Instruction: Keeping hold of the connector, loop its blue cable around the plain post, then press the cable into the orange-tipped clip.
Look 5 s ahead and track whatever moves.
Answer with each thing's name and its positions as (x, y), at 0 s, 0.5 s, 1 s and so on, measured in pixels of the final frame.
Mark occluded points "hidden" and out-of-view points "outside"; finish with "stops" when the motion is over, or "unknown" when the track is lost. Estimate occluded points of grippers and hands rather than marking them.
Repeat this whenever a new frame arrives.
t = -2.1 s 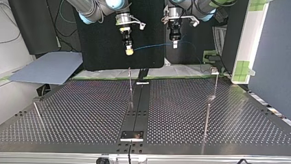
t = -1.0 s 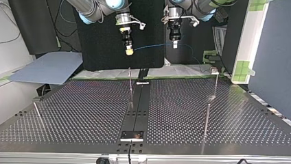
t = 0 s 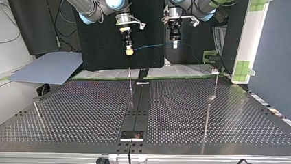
blue cable with connector: (175, 44) (175, 44) (175, 44) (175, 44) (174, 42) (174, 42) (172, 41) (171, 42) (172, 45) (173, 49) (176, 59)
robot's left gripper: (175, 47) (175, 47) (175, 47) (175, 47) (175, 47) (175, 44) (175, 44) (175, 44) (171, 49) (176, 52) (183, 60)
robot's right gripper: (130, 52) (130, 52) (130, 52) (130, 52) (130, 52) (130, 52) (125, 49) (123, 43) (126, 42) (126, 54) (130, 67)

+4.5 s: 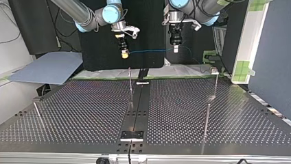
blue cable with connector: (173, 49) (176, 59) (178, 69) (184, 80) (192, 90) (198, 103) (198, 109) (196, 110) (194, 110) (191, 110) (189, 107)
robot's left gripper: (176, 52) (183, 60) (191, 73) (209, 84) (225, 99) (235, 116) (231, 123) (227, 122) (222, 121) (217, 118) (214, 116)
robot's right gripper: (126, 54) (130, 67) (129, 81) (129, 87) (135, 91) (141, 101) (144, 108) (145, 107) (146, 102) (147, 97) (150, 87)

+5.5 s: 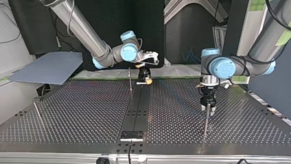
blue cable with connector: (187, 105) (186, 102) (185, 101) (182, 101) (179, 104) (178, 107) (177, 107) (176, 105) (177, 103) (178, 102) (180, 102)
robot's left gripper: (208, 112) (208, 112) (208, 112) (208, 112) (209, 112) (209, 111) (208, 110) (208, 110) (207, 109) (213, 105) (220, 103)
robot's right gripper: (149, 80) (146, 72) (142, 66) (137, 57) (130, 57) (124, 60) (120, 61) (116, 58) (115, 46) (117, 43) (117, 43)

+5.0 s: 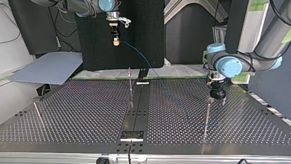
robot's left gripper: (220, 103) (221, 101) (220, 98) (224, 99) (219, 97) (220, 95) (213, 94) (219, 94) (218, 89) (224, 96) (227, 103)

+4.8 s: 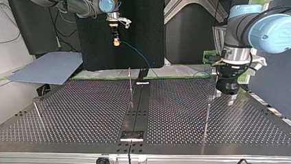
robot's left gripper: (226, 100) (224, 106) (217, 100) (217, 86) (216, 85) (215, 85) (217, 84) (213, 84) (201, 82) (189, 86) (183, 92)

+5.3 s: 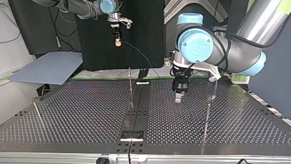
robot's left gripper: (179, 98) (177, 102) (177, 102) (177, 101) (179, 103) (177, 102) (181, 105) (180, 103) (175, 98) (169, 91) (165, 84)

